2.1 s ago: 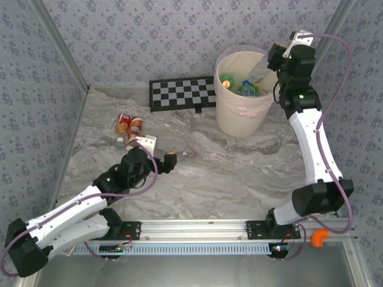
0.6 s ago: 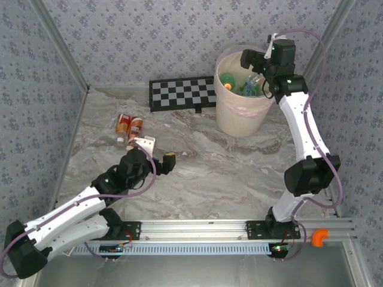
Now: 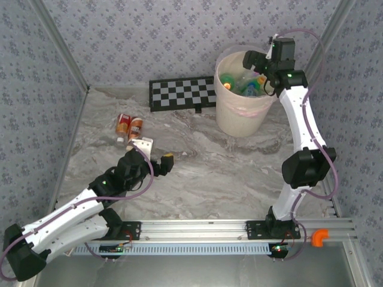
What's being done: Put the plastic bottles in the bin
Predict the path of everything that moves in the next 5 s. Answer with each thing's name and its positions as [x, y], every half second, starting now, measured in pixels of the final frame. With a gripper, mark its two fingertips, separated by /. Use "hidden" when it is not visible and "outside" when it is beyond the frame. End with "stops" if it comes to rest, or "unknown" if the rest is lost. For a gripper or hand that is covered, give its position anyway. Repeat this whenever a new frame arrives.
brown-labelled bottle: [134, 131] [134, 131] [134, 131] [134, 131] [134, 131] [134, 131] [135, 131] [135, 130] [138, 129] [151, 128] [165, 126]
robot's left gripper: [148, 149]/[170, 154] [148, 150]/[169, 154] [144, 150]/[166, 154] [144, 152]/[165, 155] [137, 152]/[159, 152] [123, 151]/[145, 147] [112, 155]/[131, 146] [123, 148]/[137, 142] [132, 148]/[140, 144] [141, 147]/[147, 145] [154, 141]/[161, 140]
robot's right gripper: [250, 58]/[272, 64] [248, 55]/[269, 62] [240, 60]/[259, 66] [237, 55]/[258, 61] [231, 69]/[253, 72] [218, 116]/[238, 112] [217, 134]/[236, 129] [220, 134]/[238, 128] stops

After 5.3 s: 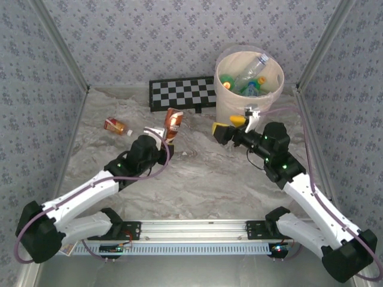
brown-labelled bottle: [172, 126] [174, 131] [176, 136] [181, 135] [223, 101] [263, 71] [251, 61] [245, 70] [244, 80] stops
robot's left gripper: [164, 143]/[171, 145] [171, 151]/[177, 155] [169, 152]/[176, 156] [159, 147]/[179, 158] [155, 149]/[176, 158] [153, 150]/[174, 159] [150, 153]/[170, 161] [147, 154]/[168, 163] [147, 155]/[168, 162] [137, 154]/[159, 155] [127, 151]/[149, 147]
robot's right gripper: [214, 124]/[230, 118] [182, 129]/[196, 123] [176, 131]/[185, 127] [183, 126]/[192, 122] [228, 92]/[240, 92] [268, 64]/[280, 70] [257, 47]/[268, 54] [239, 51]/[260, 62] [249, 52]/[271, 63] [237, 84]/[260, 88] [215, 128]/[235, 122]

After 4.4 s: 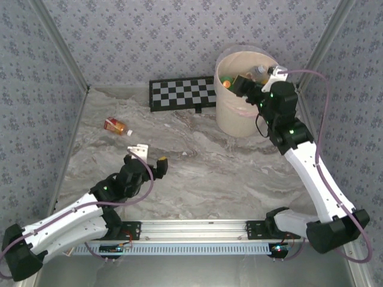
amber bottle with red label: [117, 127] [117, 127] [117, 127] [117, 127] [117, 127] hidden hidden hidden [135, 116] [147, 123] [169, 135]
robot's left gripper: [140, 155]/[162, 157] [128, 151]/[150, 146] [122, 153]/[142, 146] [115, 147]/[131, 138] [120, 138]/[134, 130] [121, 136]/[133, 128] [123, 137]/[131, 130] [125, 136]/[129, 132] [132, 135]/[137, 132] [150, 139]/[156, 138] [167, 150]/[173, 153]
robot's right gripper: [241, 77]/[264, 83] [217, 121]/[238, 117] [212, 140]/[230, 133] [212, 144]/[230, 136] [213, 144]/[230, 135] [213, 144]/[231, 135] [213, 144]/[231, 135] [213, 144]/[231, 135] [214, 144]/[231, 135] [213, 129]/[232, 122] [188, 122]/[204, 117]

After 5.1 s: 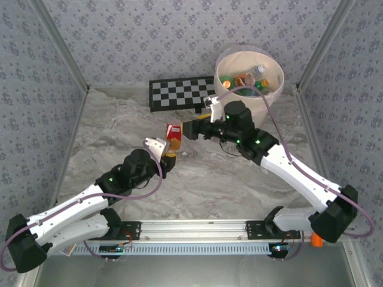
amber bottle with red label: [173, 138] [175, 143] [175, 144] [209, 116] [247, 86] [267, 76] [269, 83] [265, 88] stops
robot's left gripper: [169, 151]/[174, 154] [170, 154]/[175, 157] [167, 153]/[176, 159] [157, 147]/[177, 158] [156, 147]/[177, 157] [154, 149]/[174, 158] [152, 148]/[173, 158] [153, 149]/[174, 159] [147, 149]/[169, 156] [131, 148]/[155, 148] [116, 147]/[139, 142]
robot's right gripper: [182, 124]/[198, 119] [168, 130]/[183, 125] [168, 131]/[180, 128] [198, 106]/[210, 105] [258, 67]/[271, 72] [276, 57]/[290, 64] [268, 62]/[289, 73] [265, 62]/[286, 72] [251, 69]/[272, 77] [254, 89]/[278, 94] [257, 142]/[279, 147]

